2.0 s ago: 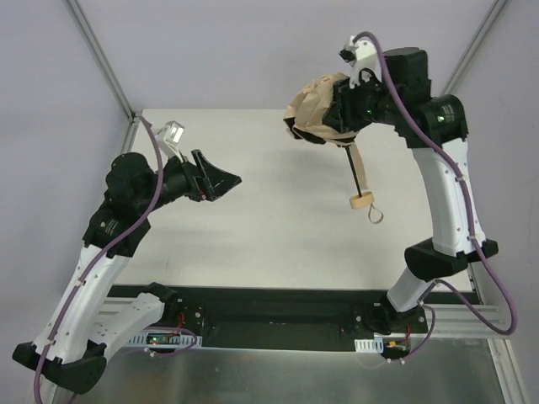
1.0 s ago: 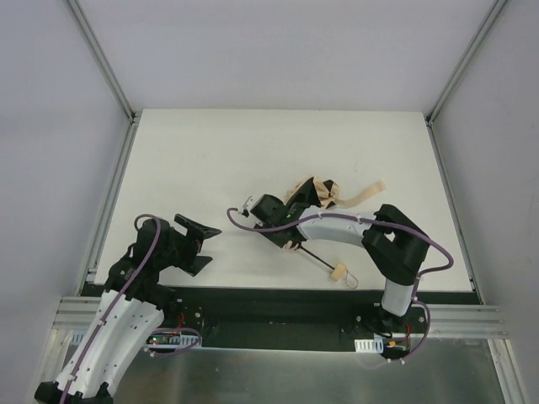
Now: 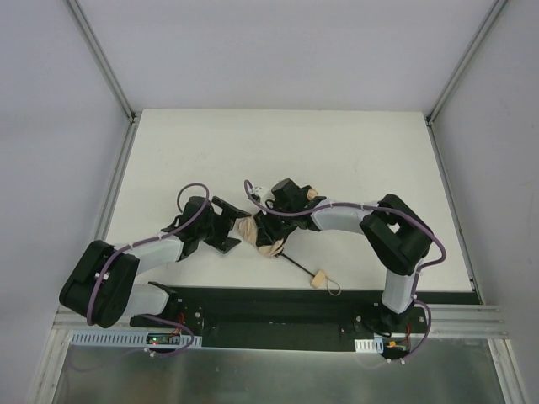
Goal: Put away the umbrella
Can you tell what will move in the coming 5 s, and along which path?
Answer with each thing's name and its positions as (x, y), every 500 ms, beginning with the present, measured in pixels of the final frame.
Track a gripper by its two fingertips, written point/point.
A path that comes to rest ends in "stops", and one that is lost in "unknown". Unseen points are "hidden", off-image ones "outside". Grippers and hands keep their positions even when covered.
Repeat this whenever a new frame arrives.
robot's left gripper: (241, 239)/(250, 214) (241, 234)/(251, 213) (251, 237)/(256, 225) (246, 236)/(247, 235) (245, 237)/(246, 235) stops
robot's right gripper: (258, 245)/(262, 240) (258, 245)/(262, 241) (258, 245)/(262, 241) (252, 237)/(272, 227) (280, 183)/(307, 189) (265, 178)/(294, 183) (277, 184)/(303, 182) (292, 189)/(303, 187) (318, 219)/(318, 219) (300, 212)/(316, 206) (259, 250)/(271, 222)

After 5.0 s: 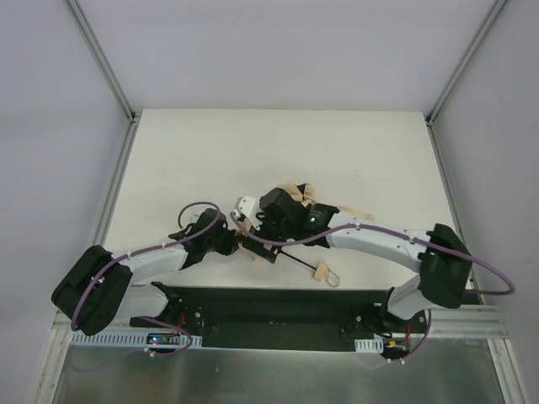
robot's left gripper: (243, 240)/(243, 239) (242, 242)/(243, 240) (243, 241)/(244, 240) (243, 242)/(244, 240) (242, 244)/(243, 242) (231, 245)/(236, 232) (225, 241)/(235, 217) (238, 260)/(244, 233) (239, 252)/(245, 225) (247, 243)/(252, 220) (252, 234)/(253, 230)
robot's right gripper: (258, 252)/(269, 224) (267, 247)/(278, 220) (314, 226)/(337, 207) (251, 245)/(263, 216) (253, 254)/(262, 227) (250, 249)/(254, 241) (250, 244)/(254, 239) (248, 239)/(253, 238) (248, 239)/(252, 238) (249, 241)/(252, 240) (253, 240)/(262, 234)

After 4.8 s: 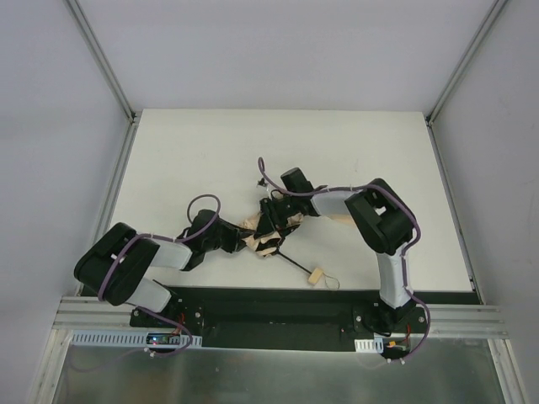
beige and black folding umbrella: (273, 231) (277, 228) (273, 227) (267, 229) (265, 230) (265, 230) (265, 230) (264, 229) (262, 228) (260, 228) (257, 229)
robot's left gripper: (252, 235)/(253, 232) (244, 241)/(246, 235) (241, 239)/(243, 234) (229, 256)/(235, 228) (237, 247)/(245, 221) (243, 235)/(245, 231) (243, 238)/(246, 232) (241, 242)/(244, 235) (238, 239)/(241, 233) (224, 251)/(233, 224) (234, 243)/(241, 223)
robot's right gripper: (255, 237)/(257, 236) (248, 256)/(260, 238) (251, 243)/(252, 241) (246, 243)/(248, 240) (244, 244)/(246, 243) (247, 242)/(249, 242) (246, 244)/(260, 235) (246, 246)/(260, 228) (246, 243)/(250, 238) (243, 243)/(246, 239) (243, 242)/(245, 241)

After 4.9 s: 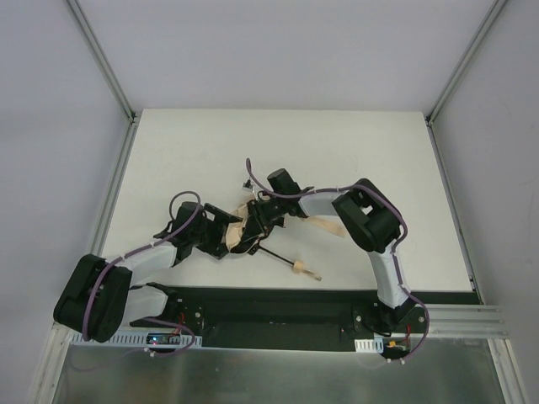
robot's left gripper: (233, 245)/(241, 220) (237, 237)/(239, 233) (234, 239)/(237, 233) (233, 238)/(236, 232) (220, 241)/(230, 215) (231, 238)/(238, 217) (235, 233)/(238, 225) (232, 238)/(236, 229) (231, 237)/(234, 229) (224, 239)/(238, 215) (234, 236)/(239, 224)
robot's right gripper: (243, 241)/(245, 240) (245, 241)/(248, 240) (235, 258)/(247, 241) (240, 241)/(242, 237) (237, 240)/(241, 236) (240, 240)/(241, 239) (241, 240)/(247, 239) (234, 253)/(245, 235) (237, 242)/(244, 232) stops

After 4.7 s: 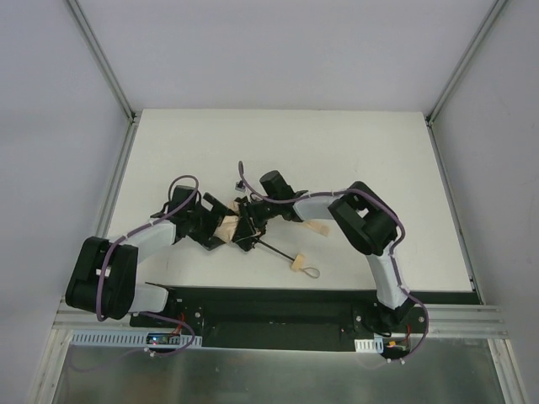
robot's left gripper: (227, 240)/(239, 215) (234, 236)/(238, 227) (234, 237)/(239, 228) (233, 240)/(238, 231) stops
robot's right gripper: (234, 241)/(238, 238) (235, 240)/(239, 241) (258, 224)/(277, 225) (275, 220)/(289, 229) (267, 208)/(281, 219) (273, 222)/(285, 229) (269, 217)/(275, 220) (256, 187)/(256, 187) (262, 192)/(263, 192) (286, 198)/(303, 197) (229, 249)/(239, 228)

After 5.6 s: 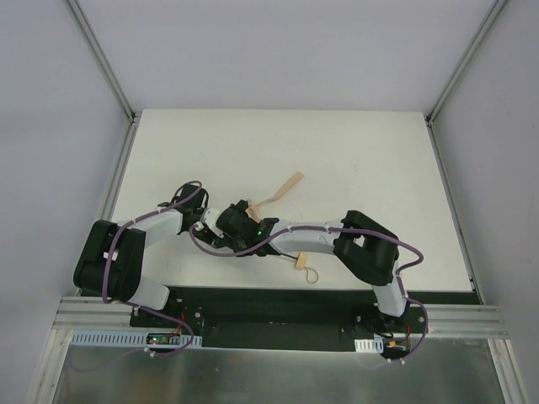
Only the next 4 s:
beige and black folding umbrella: (248, 229) (248, 229) (249, 229) (255, 230) (260, 229) (264, 230) (262, 232) (253, 234) (252, 235)
robot's left gripper: (232, 245)/(236, 236) (218, 248)/(235, 225) (220, 241)/(233, 218) (233, 242)/(243, 222) (240, 231)/(241, 228) (242, 239)/(243, 238) (241, 242)/(242, 240) (227, 247)/(241, 223) (235, 240)/(245, 216)
robot's right gripper: (236, 241)/(239, 233) (237, 243)/(242, 234) (234, 241)/(239, 237) (239, 239)/(242, 241) (242, 232)/(247, 236) (243, 227)/(261, 215) (253, 238)/(265, 228) (245, 235)/(247, 234) (246, 241)/(248, 240)

